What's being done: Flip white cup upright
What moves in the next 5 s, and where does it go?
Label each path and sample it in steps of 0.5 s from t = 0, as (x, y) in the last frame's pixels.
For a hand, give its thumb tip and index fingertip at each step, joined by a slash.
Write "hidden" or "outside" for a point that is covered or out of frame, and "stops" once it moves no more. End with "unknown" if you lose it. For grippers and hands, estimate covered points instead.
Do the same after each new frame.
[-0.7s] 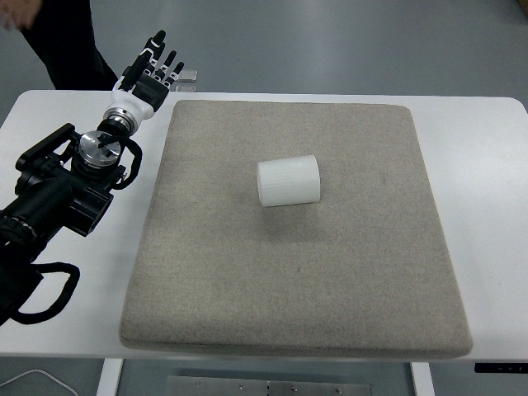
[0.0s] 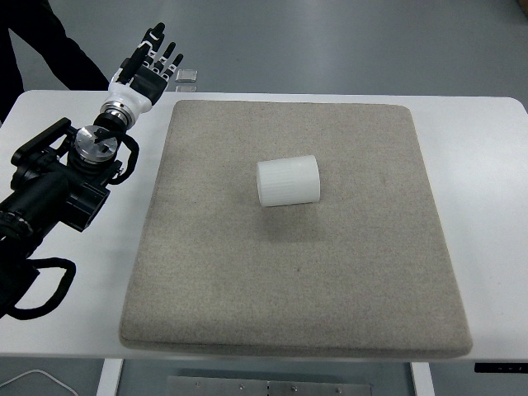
white cup: (289, 181) (289, 181) (289, 181) (289, 181) (289, 181) (289, 181) (288, 181) (286, 182) (284, 177) (280, 140) (260, 101)
black and white robot hand: (154, 32)/(162, 24) (210, 51)/(216, 18) (265, 69)/(271, 12) (274, 129)/(297, 75) (286, 174)/(318, 122) (299, 195)/(330, 145) (298, 205)/(327, 157) (298, 205)/(324, 164) (298, 195)/(319, 167) (297, 148)/(309, 123) (275, 103)/(282, 75)

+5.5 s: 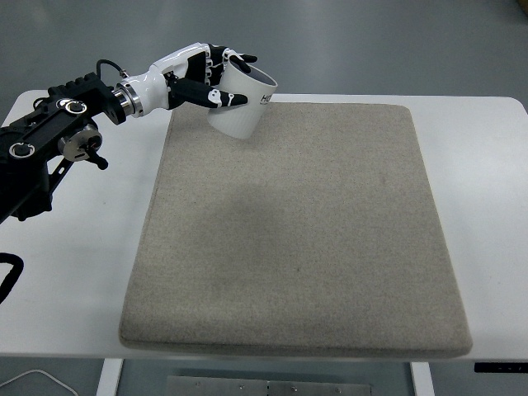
white cup: (242, 100) (224, 125) (220, 139) (224, 145) (230, 148) (228, 150) (221, 157) stops
black and white robot hand: (246, 100)/(256, 59) (226, 127)/(233, 83) (221, 142)/(225, 97) (228, 150)/(228, 104) (235, 153)/(234, 109) (236, 152)/(229, 98) (225, 134)/(212, 69) (214, 99)/(191, 39) (202, 65)/(170, 19) (192, 62)/(163, 34) (191, 71)/(174, 64)

